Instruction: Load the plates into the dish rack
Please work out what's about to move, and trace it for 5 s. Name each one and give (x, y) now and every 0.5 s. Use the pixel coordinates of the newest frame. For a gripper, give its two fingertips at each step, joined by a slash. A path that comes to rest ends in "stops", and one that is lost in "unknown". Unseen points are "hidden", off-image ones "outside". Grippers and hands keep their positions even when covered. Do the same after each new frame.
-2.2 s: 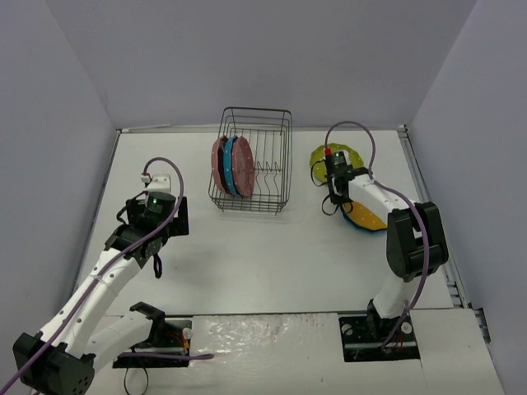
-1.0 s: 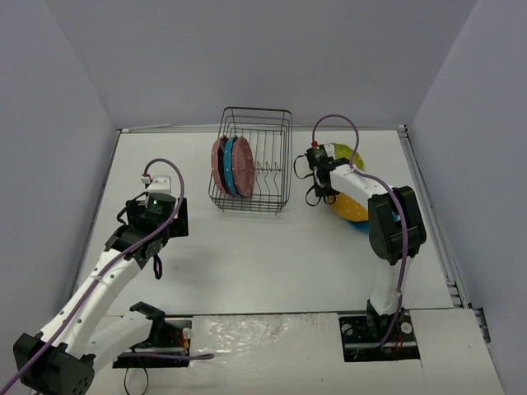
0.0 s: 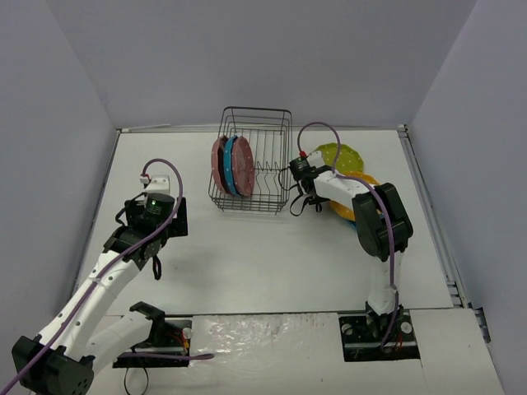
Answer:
yellow dotted plate: (356, 196) (356, 196) (358, 196) (355, 193) (345, 177) (310, 151) (267, 142) (255, 148) (259, 154) (258, 153) (250, 154)
right gripper: (320, 206)/(332, 188) (319, 210)/(332, 189) (319, 210)/(333, 190) (325, 195)/(334, 185) (324, 171)/(328, 168) (298, 143)/(303, 142) (262, 131)/(266, 132) (251, 139)/(255, 140) (254, 146)/(258, 147) (252, 144)/(256, 145) (242, 146)/(247, 146)

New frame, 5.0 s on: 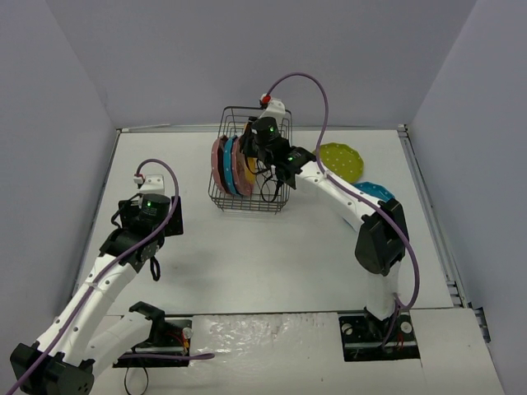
yellow dotted plate: (250, 154) (254, 168) stops
blue dotted plate: (370, 207) (370, 207) (370, 207) (370, 207) (370, 207) (370, 207) (371, 208) (371, 210) (361, 214) (353, 199) (335, 164)
left gripper: (122, 202)/(178, 197) (121, 202)/(177, 197) (117, 203)/(173, 197) stops
right gripper: (242, 146)/(247, 146) (245, 164)/(252, 165) (237, 158)/(260, 159) (271, 158)/(309, 162) (331, 185)/(371, 188) (335, 206)/(355, 202) (340, 210)/(348, 203) (342, 209)/(347, 205) (340, 199)/(345, 197) (336, 183)/(340, 182) (318, 147)/(322, 146)

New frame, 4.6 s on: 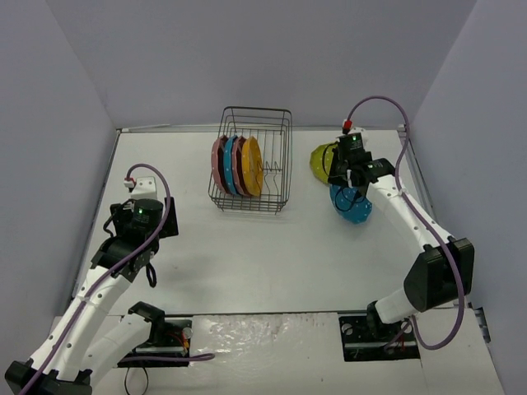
blue dotted plate: (351, 195) (329, 152) (274, 140) (255, 138) (258, 152) (263, 166) stops
green dotted plate: (337, 165) (337, 165) (337, 165) (337, 165) (337, 165) (337, 165) (337, 165) (337, 165) (339, 166) (349, 182) (359, 199)
right gripper: (334, 179)/(339, 178) (312, 135)/(316, 134) (262, 124)/(266, 126) (249, 123)/(251, 125) (251, 137)/(253, 139) (257, 148)/(262, 152) (257, 141)/(271, 151) (307, 150)/(336, 151) (311, 180)/(331, 171) (321, 191)/(335, 184) (330, 201)/(340, 196)

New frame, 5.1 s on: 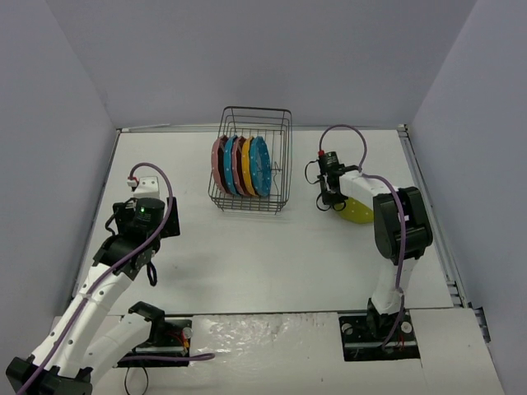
green dotted plate: (360, 201) (360, 202) (359, 202) (359, 202) (360, 202) (361, 202) (361, 202) (361, 202) (354, 188) (344, 167) (324, 145)
right gripper: (331, 202)/(340, 197) (329, 202)/(339, 198) (332, 200)/(337, 195) (331, 199)/(336, 195) (332, 199)/(337, 195) (334, 201)/(339, 196) (334, 200)/(339, 196) (333, 200)/(338, 196) (330, 183)/(334, 181) (323, 158)/(327, 158) (309, 132)/(312, 134)

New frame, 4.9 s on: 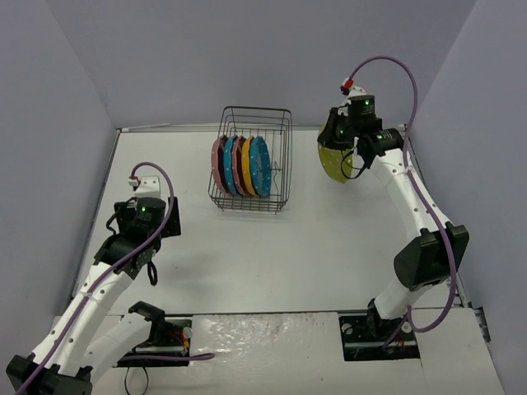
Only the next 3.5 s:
green dotted plate: (336, 152) (276, 117) (265, 134) (268, 153) (269, 166) stops
left gripper: (118, 204)/(173, 197) (116, 203)/(172, 197) (113, 205)/(170, 197) (113, 204)/(170, 197) (114, 205)/(171, 198) (101, 206)/(161, 198) (63, 207)/(132, 195) (32, 223)/(107, 208)
right gripper: (319, 139)/(322, 141) (269, 103)/(271, 105) (260, 118)/(262, 120) (263, 138)/(265, 141) (263, 150)/(273, 157) (282, 148)/(299, 159) (350, 171)/(370, 182) (395, 195)/(417, 207)

